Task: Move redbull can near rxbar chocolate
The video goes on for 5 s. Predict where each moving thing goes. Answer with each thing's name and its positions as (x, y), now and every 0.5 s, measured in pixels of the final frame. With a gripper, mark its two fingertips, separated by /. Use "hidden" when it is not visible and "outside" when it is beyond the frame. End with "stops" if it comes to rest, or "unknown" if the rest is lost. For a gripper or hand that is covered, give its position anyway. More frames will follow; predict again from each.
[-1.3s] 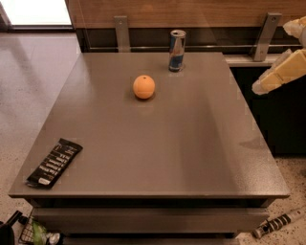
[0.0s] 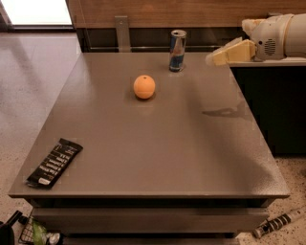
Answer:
blue and silver Red Bull can: (177, 51) (177, 51) (177, 51) (177, 51) (177, 51) (177, 51) (176, 51) (175, 51) (174, 51) (185, 40) (191, 35)
robot gripper: (207, 60)/(243, 24) (197, 55)/(231, 23) (183, 51)/(213, 23) (172, 54)/(200, 31) (166, 55)/(192, 35) (163, 48)/(177, 38) (164, 47)/(174, 39) (164, 46)/(171, 39) (163, 46)/(171, 39) (173, 34)/(181, 27) (178, 29)/(187, 21)

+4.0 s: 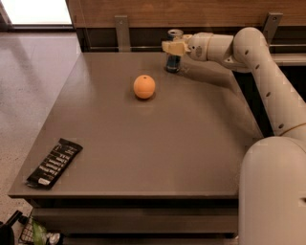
blue and silver Red Bull can: (174, 51) (185, 40) (191, 35) (192, 37) (188, 46) (170, 60) (159, 67) (147, 76) (129, 92) (112, 111) (98, 122)
robot gripper: (163, 46)/(171, 39) (173, 34)/(181, 27) (178, 29)/(187, 21) (179, 31)/(188, 22) (173, 41)/(183, 30) (154, 57)/(166, 43) (142, 65)/(154, 50) (129, 74)/(142, 58) (109, 91)/(123, 75) (93, 112)/(106, 93) (77, 126)/(90, 104)

